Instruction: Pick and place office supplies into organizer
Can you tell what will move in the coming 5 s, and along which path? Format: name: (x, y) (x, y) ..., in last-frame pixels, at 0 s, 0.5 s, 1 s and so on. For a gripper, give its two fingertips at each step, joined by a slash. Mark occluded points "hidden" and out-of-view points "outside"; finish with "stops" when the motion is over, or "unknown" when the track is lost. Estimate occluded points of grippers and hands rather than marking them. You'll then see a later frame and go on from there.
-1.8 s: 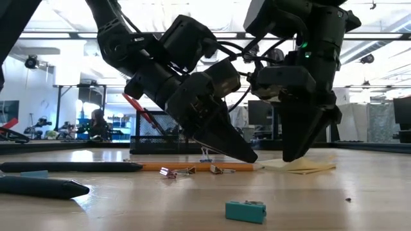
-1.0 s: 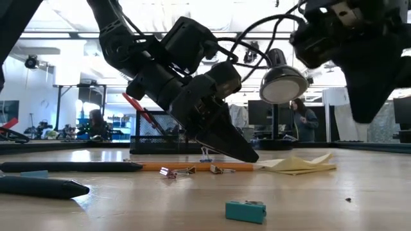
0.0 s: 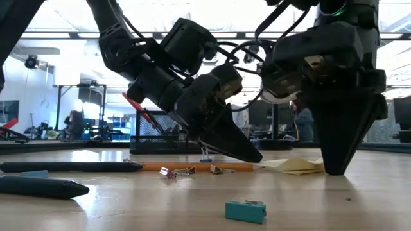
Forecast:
yellow sticky notes: (296, 166) (272, 145) (269, 144) (266, 132) (278, 142) (291, 147) (293, 148) (301, 149) (304, 149) (292, 119) (263, 100)
robot's left gripper: (260, 163)/(260, 163) (264, 158)/(264, 157) (265, 157)/(265, 156) (268, 152)/(268, 151) (269, 149)/(270, 148) (269, 149)/(270, 148) (270, 149)/(270, 148) (272, 146)/(272, 145) (275, 141)/(275, 140) (268, 149)/(269, 148) (203, 151)/(203, 149)
robot's right gripper: (318, 177)/(318, 177) (284, 156)/(285, 156) (282, 155)/(283, 155) (263, 129)/(264, 129) (286, 95)/(286, 95) (323, 103)/(327, 104) (307, 147)/(310, 137) (289, 143)/(295, 129) (295, 165)/(299, 146) (308, 154)/(309, 153) (265, 73)/(265, 73)

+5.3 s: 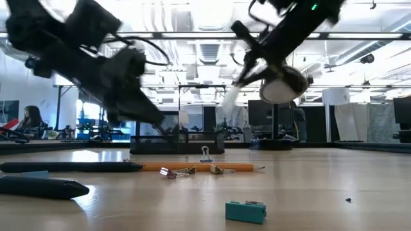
yellow sticky notes: (231, 99) (203, 110) (199, 119) (196, 128) (202, 137) (216, 143) (215, 143) (216, 143) (217, 145) (218, 147) (219, 148)
black mesh organizer: (177, 135) (177, 135) (177, 135) (177, 135) (177, 135) (192, 135) (192, 135) (193, 135) (195, 135) (197, 135) (199, 135)
robot's left gripper: (165, 119)/(166, 117) (137, 110)/(137, 108) (135, 113)/(135, 111) (135, 113)/(135, 111) (135, 112)/(135, 111) (135, 112)/(135, 111) (135, 112)/(135, 111) (134, 113)/(134, 112) (132, 118)/(132, 117) (131, 118)/(131, 117) (128, 122)/(127, 121)
robot's right gripper: (234, 88)/(234, 88) (205, 107)/(205, 107) (202, 123)/(203, 123) (196, 122)/(197, 122) (204, 128)/(209, 132) (209, 108)/(224, 114) (233, 121)/(244, 122) (214, 129)/(214, 129) (230, 141)/(230, 141) (220, 100)/(220, 100) (230, 113)/(224, 115)

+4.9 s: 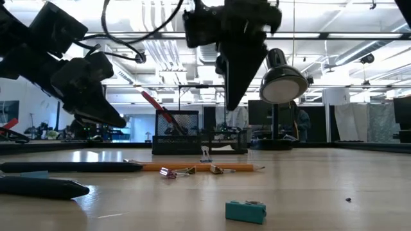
blue binder clip: (205, 156) (205, 156) (205, 156) (205, 156) (205, 156) (205, 156) (205, 156) (206, 157) (206, 161) (180, 104) (173, 117)
pink binder clip: (172, 173) (172, 173) (172, 173) (172, 173) (172, 173) (156, 177) (140, 182) (131, 184) stops
yellow binder clip: (187, 170) (187, 170) (187, 170) (187, 170) (187, 170) (186, 176) (185, 181) (184, 185) stops
cream binder clip: (220, 169) (220, 169) (220, 169) (220, 169) (220, 169) (212, 186) (204, 202) (199, 212) stops
teal binder clip: (245, 212) (245, 212) (245, 212) (245, 212) (245, 212) (256, 215) (268, 219) (274, 221) stops
robot's right gripper: (233, 106)/(230, 109) (215, 131)/(235, 135) (207, 136)/(229, 140) (193, 124)/(216, 130) (191, 133)/(212, 138) (191, 143)/(212, 147) (193, 150)/(214, 152) (192, 169)/(212, 169) (201, 170)/(209, 169) (176, 110)/(181, 111) (170, 115)/(173, 116)

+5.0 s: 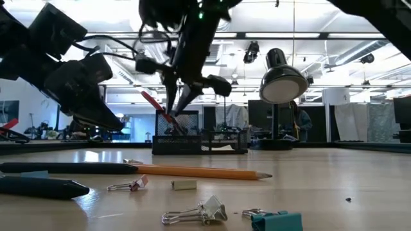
robot's left gripper: (125, 124)/(125, 123) (124, 114)/(123, 113) (124, 113)/(123, 112) (101, 141)/(99, 140) (84, 148)/(82, 148) (81, 145)/(80, 144) (81, 150)/(79, 149) (76, 161)/(74, 161) (102, 131)/(102, 129) (111, 82)/(111, 82) (76, 44)/(76, 44)
robot's right gripper: (170, 115)/(173, 116) (173, 136)/(180, 138) (166, 113)/(183, 116) (133, 140)/(142, 140) (116, 160)/(126, 158) (128, 168)/(131, 166) (129, 102)/(130, 103) (151, 105)/(152, 105) (156, 79)/(165, 82) (150, 89)/(160, 93) (126, 129)/(138, 129)

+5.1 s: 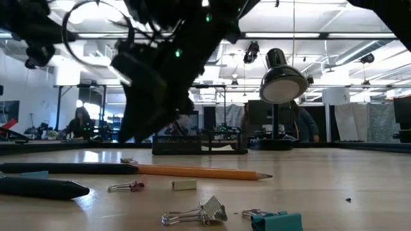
small pale binder clip: (128, 161) (128, 161) (129, 161) (147, 147) (175, 123) (183, 128) hidden hidden hidden hidden hidden
robot's right gripper: (121, 140)/(136, 140) (117, 162)/(134, 160) (123, 164)/(132, 162) (126, 161)/(129, 160) (171, 109)/(174, 109) (180, 131)/(184, 132) (168, 121)/(180, 122) (191, 129)/(197, 130) (245, 149)/(249, 149) (259, 167)/(260, 167) (274, 154)/(274, 154)

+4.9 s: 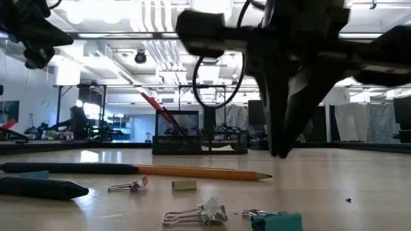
orange pencil: (171, 168) (171, 168) (170, 168) (170, 168) (170, 168) (175, 167) (189, 164) (203, 163) (217, 162) (222, 161) (225, 161)
robot's right gripper: (280, 154)/(281, 154) (266, 169)/(267, 169) (271, 164)/(272, 164) (246, 153)/(246, 153) (240, 153)/(240, 153) (248, 166)/(248, 166) (241, 164)/(241, 164) (256, 152)/(256, 152) (254, 157)/(254, 157) (267, 159)/(267, 159) (265, 146)/(265, 146)

